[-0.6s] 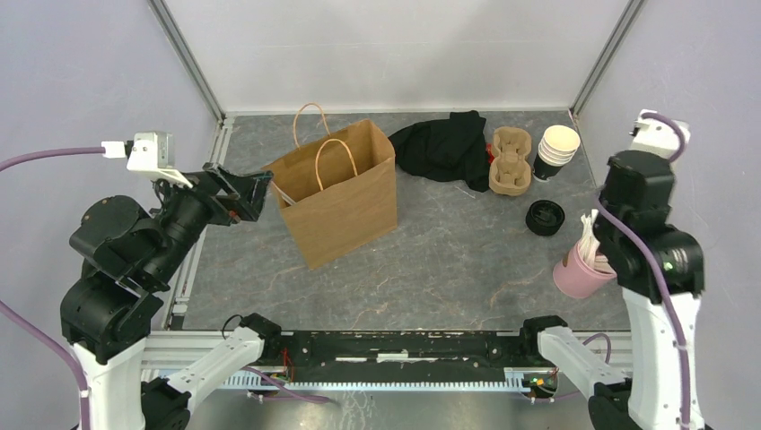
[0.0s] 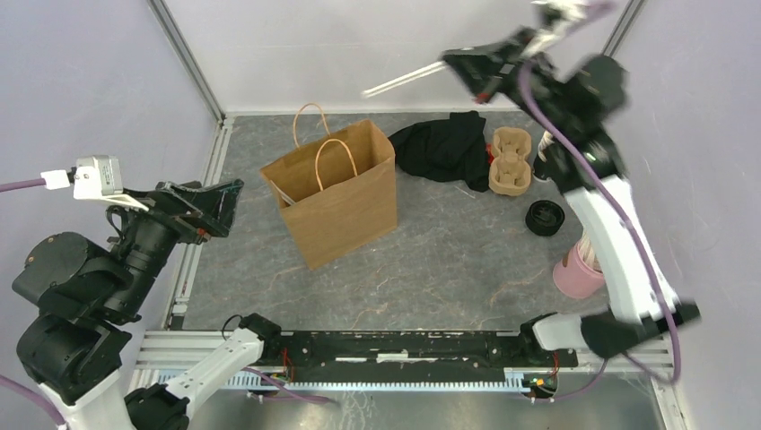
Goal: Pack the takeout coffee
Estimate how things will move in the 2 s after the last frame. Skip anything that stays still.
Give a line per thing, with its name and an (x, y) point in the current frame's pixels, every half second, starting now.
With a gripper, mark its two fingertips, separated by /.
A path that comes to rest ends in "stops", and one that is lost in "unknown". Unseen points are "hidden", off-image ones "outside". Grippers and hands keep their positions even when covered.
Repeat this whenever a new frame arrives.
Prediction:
white wrapped straw: (409, 77) (361, 160) hidden hidden hidden
robot's left gripper: (203, 179)/(240, 176) (201, 195)/(236, 190) (205, 188)/(240, 183) (212, 185)/(247, 180) (237, 166)/(272, 161)
robot's right gripper: (443, 54)/(443, 54) (377, 123)/(377, 123) (351, 145)/(378, 127) (436, 137)/(473, 125) (514, 143)/(561, 142)

